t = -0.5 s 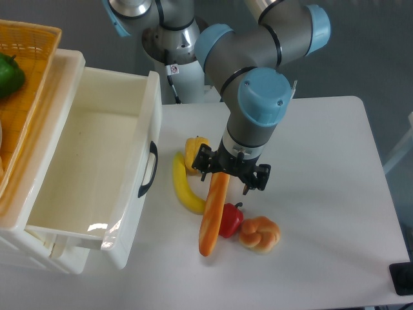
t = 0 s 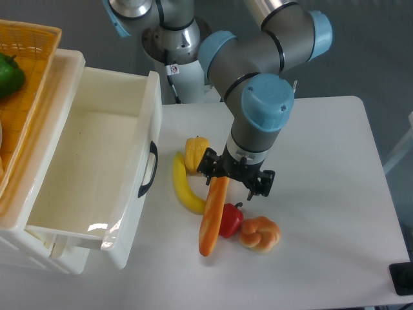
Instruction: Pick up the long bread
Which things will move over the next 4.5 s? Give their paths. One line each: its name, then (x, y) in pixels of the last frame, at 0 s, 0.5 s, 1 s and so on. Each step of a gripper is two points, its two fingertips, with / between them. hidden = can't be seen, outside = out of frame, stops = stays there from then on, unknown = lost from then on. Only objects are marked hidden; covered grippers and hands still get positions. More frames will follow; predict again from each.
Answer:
long orange baguette bread: (215, 207) (215, 207) (215, 207) (215, 207) (215, 207) (215, 207) (214, 207) (217, 200) (217, 175) (224, 165)
gripper: (249, 194)/(211, 180) (242, 214)/(205, 199) (229, 229)/(194, 214) (232, 230)/(198, 214) (231, 232)/(199, 216) (229, 234)/(200, 220) (214, 229)/(214, 229) (215, 224)/(215, 224) (213, 192)/(213, 192) (213, 176)/(213, 176)

